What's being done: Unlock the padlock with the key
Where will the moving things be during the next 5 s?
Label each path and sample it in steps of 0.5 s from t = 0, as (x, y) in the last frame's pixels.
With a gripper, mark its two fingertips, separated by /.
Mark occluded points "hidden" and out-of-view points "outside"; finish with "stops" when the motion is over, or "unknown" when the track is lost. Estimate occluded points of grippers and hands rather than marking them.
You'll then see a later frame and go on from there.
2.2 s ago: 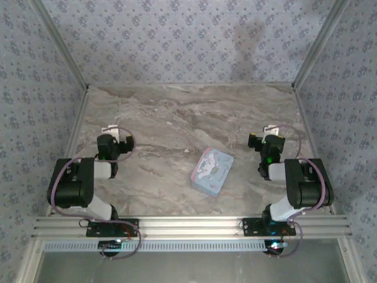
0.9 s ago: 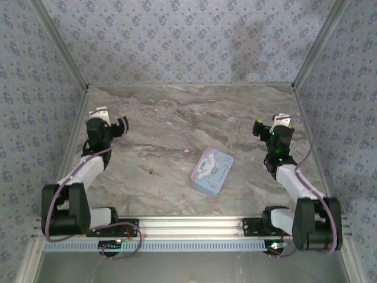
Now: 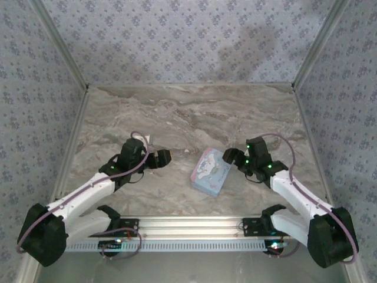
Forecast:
light blue cartoon tin box: (212, 172) (207, 167) (203, 164) (203, 164) (201, 162) (196, 158) (194, 155) (195, 152) stops
small blue padlock: hidden hidden (186, 168) (186, 168) (186, 168) (184, 168) (185, 167) (191, 166) (196, 165) stops
robot's left gripper: (155, 156)/(169, 154) (159, 163)/(174, 161) (158, 163)/(174, 161) (176, 136)/(189, 135) (196, 136)/(205, 136) (190, 138)/(199, 138) (174, 145)/(184, 144) (173, 149)/(182, 146) (174, 148)/(185, 145) (156, 149)/(168, 146) (145, 172)/(155, 169)
robot's right gripper: (225, 156)/(238, 164) (211, 149)/(224, 157) (204, 140)/(218, 146) (215, 169)/(227, 174) (212, 179)/(220, 183) (211, 171)/(219, 176) (211, 154)/(219, 159) (208, 139)/(215, 144) (211, 136)/(220, 142) (207, 141)/(218, 143) (203, 152)/(214, 152)

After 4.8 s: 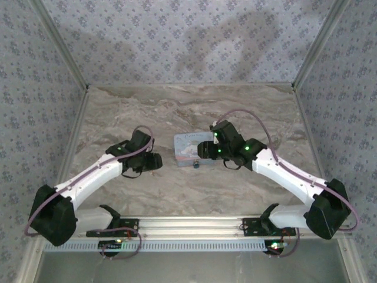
small silver key: (151, 172) (151, 172) (151, 172) (152, 172) (153, 171) (155, 168) (165, 156) (180, 152) (188, 151) stops
robot's left gripper: (147, 166)/(159, 163) (144, 172)/(153, 170) (148, 173)/(152, 172) (149, 169)/(154, 169) (152, 169)/(152, 169) (152, 167)/(152, 167) (161, 150)/(161, 150) (182, 146)/(182, 146) (187, 147)/(187, 147) stops
robot's right gripper: (201, 150)/(212, 150) (205, 155)/(216, 154) (207, 154)/(218, 154) (208, 155)/(220, 156) (210, 156)/(221, 157) (210, 156)/(221, 157) (198, 156)/(204, 155) (192, 156)/(195, 155) (191, 153)/(193, 153) (187, 154)/(189, 153) (187, 153)/(191, 152)

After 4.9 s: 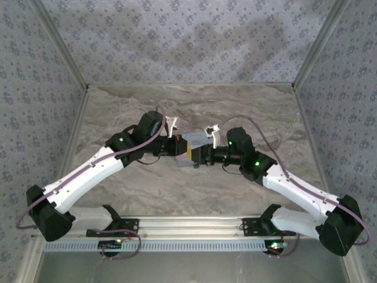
small silver key: (189, 150) (190, 150) (190, 149) (189, 148) (190, 146) (191, 146) (190, 145) (192, 144) (194, 142) (198, 138) (201, 134)
robot's left gripper: (188, 147)/(188, 147) (189, 147)/(189, 147) (189, 146)/(189, 146) (188, 145)/(189, 145) (189, 143)/(190, 143) (190, 144)/(190, 144) (190, 144)/(190, 144) (189, 142)/(189, 142) (186, 142)/(193, 140) (189, 143)/(194, 142) (199, 137)/(202, 137)
robot's right gripper: (187, 153)/(191, 152) (187, 153)/(190, 152) (188, 151)/(188, 151) (187, 150)/(189, 149) (190, 148)/(193, 147) (193, 147)/(197, 146) (190, 148)/(194, 146) (190, 146)/(190, 146) (191, 145)/(191, 145) (203, 132)/(203, 132) (204, 130)/(205, 130)

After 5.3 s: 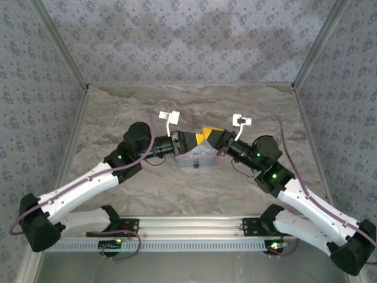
small silver key: (203, 132) (203, 131) (203, 131) (205, 142) (209, 154) (210, 157) (210, 157) (210, 157) (210, 158) (209, 157) (208, 150)
robot's left gripper: (201, 137)/(203, 137) (202, 137)/(202, 137) (202, 138)/(202, 138) (203, 142)/(203, 142) (205, 160)/(205, 160) (205, 161)/(206, 161) (205, 161)/(206, 161) (206, 162)/(206, 162) (206, 162)/(206, 162) (204, 158)/(206, 159) (199, 144)/(204, 145)
robot's right gripper: (204, 130)/(204, 130) (204, 130)/(204, 130) (205, 131)/(205, 131) (224, 133)/(228, 133) (215, 140)/(218, 141) (211, 154)/(211, 153) (210, 159)/(211, 158) (210, 158)/(211, 156) (211, 156)/(212, 155) (211, 157)/(211, 157) (210, 147)/(210, 147)

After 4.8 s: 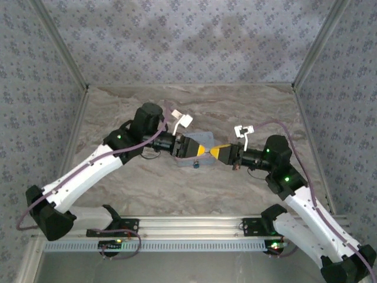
small blue padlock: (196, 165) (196, 165) (196, 165) (196, 165) (196, 165) (196, 165) (196, 165) (192, 161) (190, 160) (191, 158) (195, 157)
small silver key: (209, 152) (207, 146) (208, 144) (208, 144) (205, 152) (198, 170) (197, 168) (193, 162) (194, 166) (196, 165) (198, 162)
robot's left gripper: (198, 148)/(204, 151) (204, 142)/(205, 142) (204, 141)/(205, 142) (205, 141)/(205, 141) (200, 140)/(205, 141) (188, 169)/(196, 169) (186, 168)/(195, 168) (178, 158)/(189, 157) (182, 163)/(198, 167) (186, 161)/(202, 166) (197, 160)/(209, 166)
robot's right gripper: (211, 151)/(211, 151) (208, 145)/(208, 145) (209, 143)/(209, 143) (209, 143)/(209, 143) (213, 143)/(213, 143) (228, 133)/(228, 133) (226, 125)/(227, 125) (215, 115)/(215, 115) (209, 114)/(209, 114) (209, 116)/(209, 116) (208, 119)/(208, 118)

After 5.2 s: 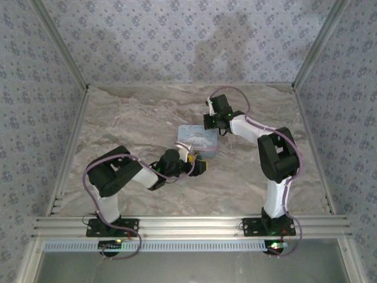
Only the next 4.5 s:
light blue cartoon tin box: (197, 141) (197, 141) (199, 141) (200, 141) (202, 141) (203, 141) stops
small blue padlock: (198, 156) (200, 156) (202, 156) (203, 156) (205, 156) (207, 156) stops
small silver key: (199, 159) (200, 158) (203, 158) (204, 158) (206, 157) (209, 158) (211, 158) (212, 158) stops
robot's left gripper: (197, 158)/(207, 162) (198, 159)/(208, 162) (202, 158)/(212, 160) (203, 158)/(211, 160) (205, 158)/(213, 159) (209, 158)/(216, 159) (211, 159)/(215, 159) (210, 159)/(215, 159) (213, 156)/(219, 156) (213, 156)/(218, 156)

